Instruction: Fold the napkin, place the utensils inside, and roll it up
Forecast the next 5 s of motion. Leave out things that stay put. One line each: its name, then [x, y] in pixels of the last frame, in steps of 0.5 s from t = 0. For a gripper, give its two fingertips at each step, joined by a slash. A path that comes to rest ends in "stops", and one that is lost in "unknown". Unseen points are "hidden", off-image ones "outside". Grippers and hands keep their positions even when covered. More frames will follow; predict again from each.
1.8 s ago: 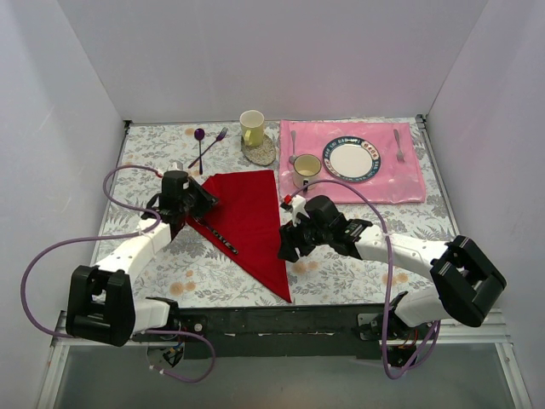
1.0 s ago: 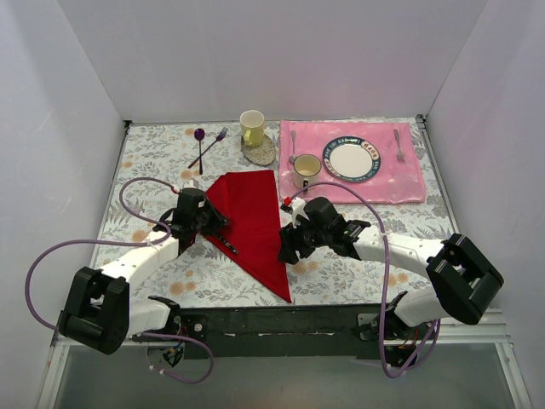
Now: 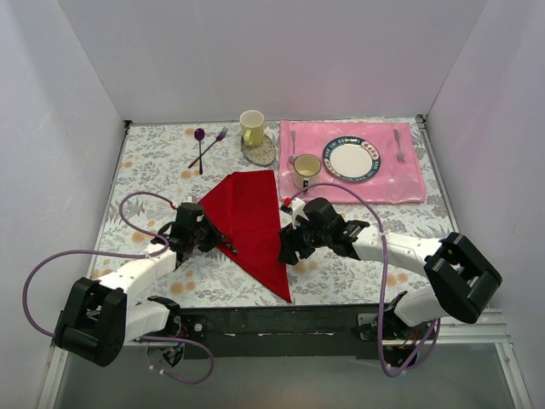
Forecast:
red cloth napkin: [248, 226] [248, 226] [248, 226] [248, 226] [248, 226] [248, 226] [248, 226] [243, 221] [240, 213] [239, 210] [238, 209]
robot's left gripper: [225, 237]/[226, 236] [222, 241]/[230, 236] [222, 215]/[231, 209] [248, 231]/[261, 229] [278, 288]/[290, 303] [278, 288]/[288, 304] [283, 287]/[290, 301] [283, 274]/[285, 276] [258, 209]/[260, 209] [224, 205]/[226, 204] [203, 212]/[205, 210]
robot's right gripper: [278, 259]/[288, 250] [277, 259]/[287, 251] [276, 261]/[287, 253] [295, 260]/[308, 253] [328, 246]/[345, 244] [329, 245]/[346, 242] [327, 247]/[344, 244] [326, 249]/[342, 247] [320, 249]/[336, 246] [317, 248]/[333, 246] [315, 249]/[330, 246]

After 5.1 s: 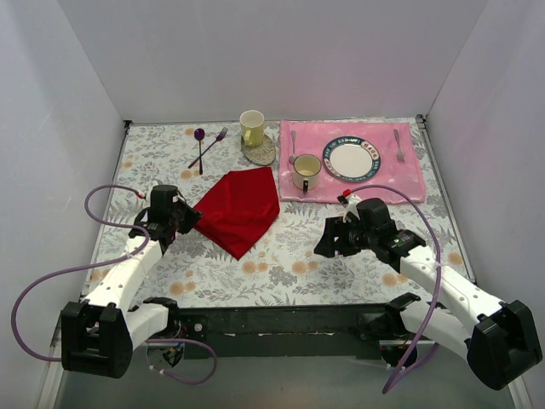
robot's left gripper: [199, 215]/[201, 213] [192, 217]/[194, 215] [190, 220]/[192, 218] [189, 219]/[190, 217] [186, 219]/[190, 214] [181, 222]/[194, 207] [187, 222]/[199, 208] [188, 223]/[200, 209] [187, 222]/[200, 206] [185, 224]/[195, 209] [188, 227]/[195, 218]
robot's right gripper: [315, 249]/[330, 247] [300, 247]/[315, 243] [268, 223]/[281, 218] [262, 211]/[275, 200] [262, 214]/[268, 206] [263, 212]/[266, 209] [263, 212]/[265, 210] [259, 203]/[259, 203] [260, 206]/[260, 206] [258, 208]/[262, 205] [258, 202]/[263, 197]

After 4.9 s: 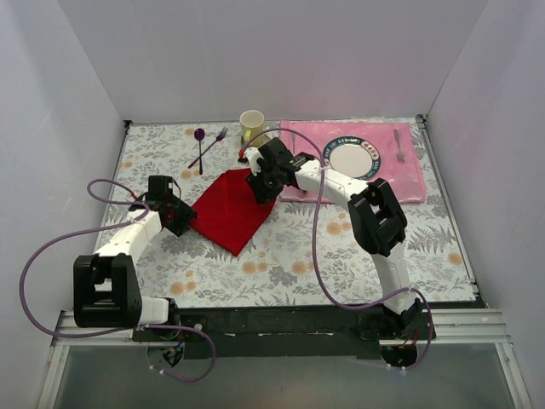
robot's left gripper: [188, 227]/[195, 218] [190, 224]/[193, 220] [195, 211]/[196, 210] [197, 207]/[198, 206] [186, 217]/[191, 212] [195, 202]/[198, 199] [198, 214]/[200, 212] [189, 213]/[196, 205] [155, 228]/[164, 204] [155, 238]/[159, 212] [165, 242]/[172, 213]
robot's right gripper: [258, 202]/[263, 197] [260, 203]/[265, 197] [259, 197]/[265, 191] [258, 200]/[264, 195] [253, 209]/[257, 206] [245, 209]/[248, 207] [245, 212]/[247, 211] [248, 212]/[252, 209] [211, 237]/[222, 219] [212, 244]/[219, 227] [216, 235]/[219, 229]

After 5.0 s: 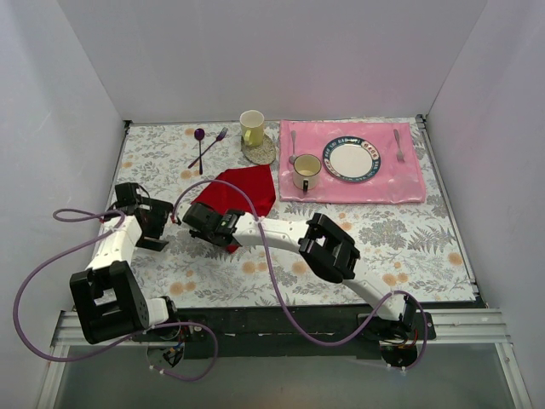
robot's left gripper: [166, 242]/[173, 213] [177, 237]/[185, 208] [188, 238]/[195, 212] [199, 228]/[204, 215] [200, 223]/[201, 221] [199, 226]/[200, 224] [200, 228]/[200, 226] [196, 228]/[199, 224] [183, 218]/[193, 203] [203, 230]/[212, 216] [215, 238]/[223, 223]
robot's right gripper: [217, 234]/[219, 229] [217, 232]/[217, 232] [219, 230]/[219, 230] [220, 232]/[220, 232] [222, 237]/[229, 229] [218, 246]/[229, 226] [218, 238]/[223, 226] [216, 234]/[216, 234] [221, 233]/[221, 233] [227, 235]/[227, 235] [228, 233]/[228, 233]

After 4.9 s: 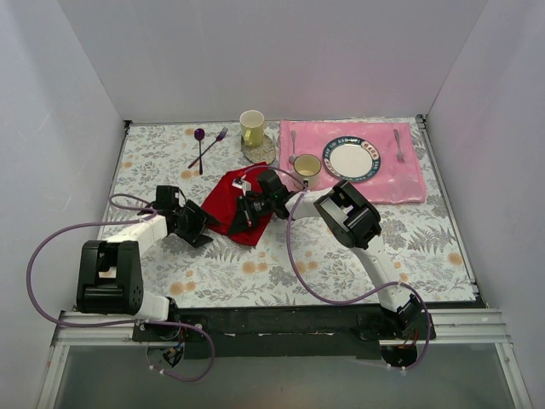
robot's left gripper: [212, 238]/[220, 223] [217, 233]/[222, 223] [219, 226]/[220, 225] [219, 225]/[220, 223] [219, 224]/[220, 223] [218, 223]/[219, 221] [210, 218]/[216, 212] [218, 221]/[219, 220] [224, 223]/[225, 221] [225, 222]/[226, 220] [228, 220]/[229, 219]
robot's right gripper: [228, 233]/[228, 233] [228, 233]/[228, 233] [229, 232]/[229, 232] [225, 226]/[232, 221] [220, 235]/[229, 221] [223, 227]/[223, 226] [227, 228]/[227, 228] [229, 225]/[229, 225] stops

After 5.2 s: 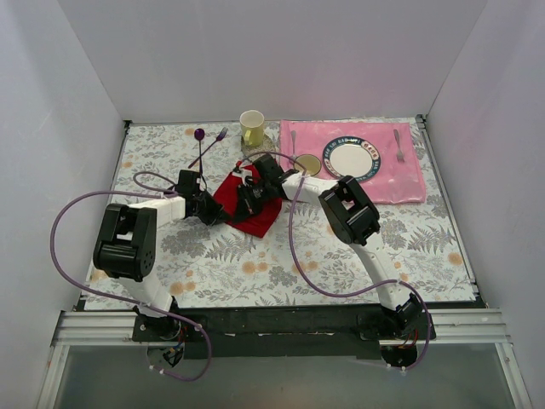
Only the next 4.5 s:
red cloth napkin: [248, 201] [250, 200] [250, 199] [250, 197] [250, 196] [250, 196] [250, 195] [243, 201] [236, 214] [239, 216]
robot's left gripper: [230, 219]/[231, 217] [231, 216]/[232, 215] [232, 216]/[233, 214] [232, 216]/[233, 215] [232, 216]/[233, 215] [231, 216]/[232, 214] [231, 216]/[232, 214] [210, 219]/[217, 212] [202, 239]/[213, 225] [215, 254]/[223, 237]
robot's right gripper: [233, 223]/[233, 223] [233, 215]/[242, 210] [245, 223]/[254, 209] [232, 225]/[235, 220] [243, 227]/[245, 221] [242, 230]/[248, 220] [242, 224]/[244, 221] [230, 230]/[230, 230] [229, 244]/[229, 244] [233, 247]/[233, 247]

